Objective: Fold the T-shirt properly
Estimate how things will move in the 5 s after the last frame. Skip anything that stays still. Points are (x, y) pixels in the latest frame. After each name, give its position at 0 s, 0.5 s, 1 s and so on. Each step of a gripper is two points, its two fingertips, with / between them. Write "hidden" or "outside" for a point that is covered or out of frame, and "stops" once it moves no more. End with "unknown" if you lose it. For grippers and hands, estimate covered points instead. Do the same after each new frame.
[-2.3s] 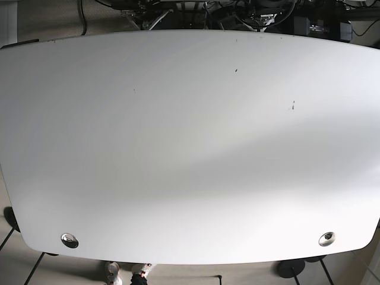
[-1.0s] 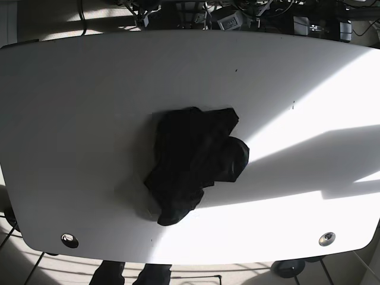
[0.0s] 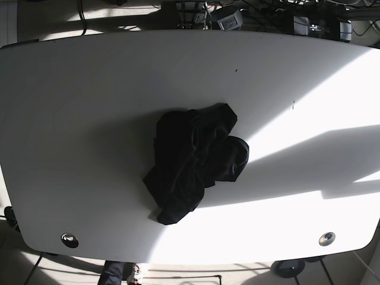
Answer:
black T-shirt: (191, 158) (191, 158) (191, 158) (191, 158) (191, 158) (191, 158) (191, 159) (192, 161) (176, 170) (151, 194) (148, 206)
robot's left gripper: outside outside (290, 33)/(269, 32) (294, 42)/(264, 42) (294, 42)/(265, 42) (294, 46)/(265, 46) (294, 47)/(265, 47) (294, 47)/(265, 47) (279, 48)/(249, 46) (265, 67)/(234, 60) (274, 114)/(242, 109)
robot's right gripper: outside outside (125, 61)/(118, 63) (161, 120)/(130, 132) (184, 140)/(157, 153) (170, 141)/(142, 151) (188, 138)/(161, 148) (176, 150)/(174, 151) (162, 201)/(159, 202) outside outside

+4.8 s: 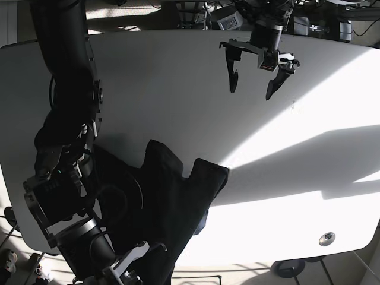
black T-shirt: (148, 213) (148, 197) (149, 198) (148, 197) (161, 209) (178, 225) (186, 213) (188, 182) (196, 146) (201, 129) (204, 123)
robot's left gripper: (268, 91)/(236, 85) (274, 138)/(242, 132) (261, 187)/(233, 187) (215, 179)/(191, 180) (194, 176)/(194, 176) (247, 225)/(247, 224) outside (290, 210)/(290, 210) (289, 118)/(289, 118) (305, 98)/(305, 98) (325, 97)/(307, 96)
robot's right gripper: outside outside outside outside outside outside outside (83, 225)/(80, 225) (90, 123)/(89, 123) (95, 87)/(92, 86) (106, 88)/(85, 82)

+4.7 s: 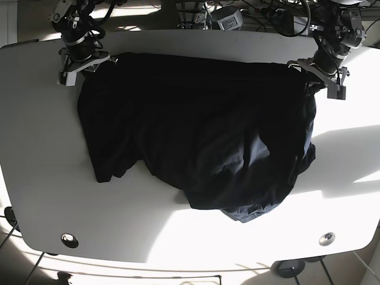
black T-shirt: (203, 125) (204, 121) (205, 121) (205, 121) (205, 121) (201, 119) (205, 104) (212, 89) stops
robot's left gripper: (309, 99)/(307, 99) (307, 102)/(289, 94) (311, 114)/(293, 104) (316, 183)/(296, 177) (289, 211)/(273, 211) (294, 181)/(275, 179) (312, 124)/(311, 123) (334, 109)/(316, 106) (351, 131)/(338, 133) (314, 136)/(302, 138) (307, 151)/(307, 151)
robot's right gripper: (98, 85)/(93, 83) (94, 96)/(73, 88) (98, 83)/(79, 73) (107, 91)/(94, 82) (103, 92)/(102, 91) (103, 96)/(102, 95) (97, 101)/(95, 100) (104, 102)/(102, 102) (104, 102)/(103, 101) (103, 102)/(102, 101) (99, 108)/(98, 108)

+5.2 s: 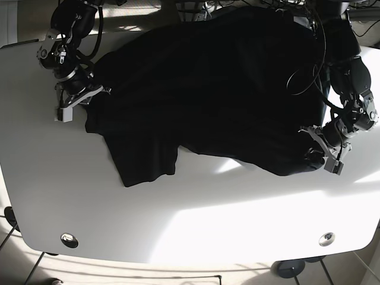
black T-shirt: (211, 93) (199, 171) (185, 274) (188, 173) (193, 136) (194, 124) (195, 121) (194, 120) (192, 117) (187, 111) (190, 108)
robot's left gripper: (305, 161)/(304, 161) (286, 251)/(285, 251) outside (315, 166)/(314, 166) (319, 113)/(318, 112) (341, 87)/(323, 80) (341, 88)/(322, 83) (339, 74)/(321, 71) (336, 79)/(332, 78) (349, 77)/(339, 73) (318, 87)/(308, 84)
robot's right gripper: (94, 116)/(93, 116) (62, 215)/(61, 215) outside (88, 145)/(87, 145) (98, 84)/(97, 84) (101, 61)/(81, 66) (96, 68)/(73, 73) (104, 52)/(89, 54) (84, 52)/(83, 52) (84, 45)/(58, 52) (96, 90)/(69, 98)

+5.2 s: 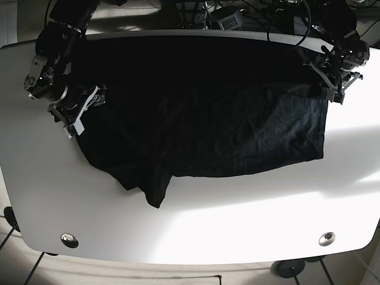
black T-shirt: (192, 107) (197, 105) (197, 105) (197, 105) (197, 105) (198, 106) (198, 106) (198, 106) (198, 108) (197, 112) (196, 114)
robot's left gripper: (326, 86)/(317, 83) (331, 79)/(322, 77) (331, 79)/(322, 77) stops
robot's right gripper: (108, 108)/(82, 116) (127, 114)/(109, 119) (120, 121)/(101, 126) (126, 121)/(114, 124) (119, 123)/(117, 124) (117, 133)/(113, 134) (121, 133)/(110, 136) (122, 130)/(106, 134) (116, 129)/(115, 129) (111, 155)/(110, 155) (107, 117)/(75, 127)

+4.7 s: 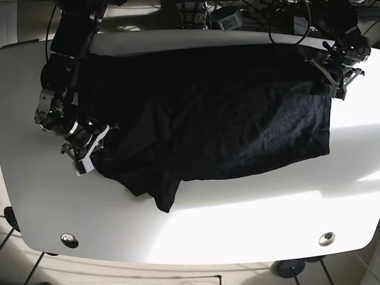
black T-shirt: (197, 115) (196, 113) (195, 112) (193, 106) (188, 99) stops
robot's left gripper: (328, 81)/(319, 79) (335, 79)/(325, 77) (353, 78)/(343, 78) (346, 55)/(341, 55) (354, 48)/(350, 48) (339, 110)/(328, 108) (324, 132)/(313, 129) (324, 131)/(313, 128) (339, 146)/(315, 151) (319, 140)/(305, 143) (315, 153)/(314, 153)
robot's right gripper: (112, 157)/(108, 159) (87, 78)/(60, 83) (90, 59)/(80, 60) (88, 58)/(85, 58) (87, 37)/(70, 37) (89, 117)/(58, 124) (117, 172)/(90, 178) (100, 152)/(77, 154) (98, 151)/(97, 151) (99, 151)/(98, 151) (84, 155)/(83, 156)

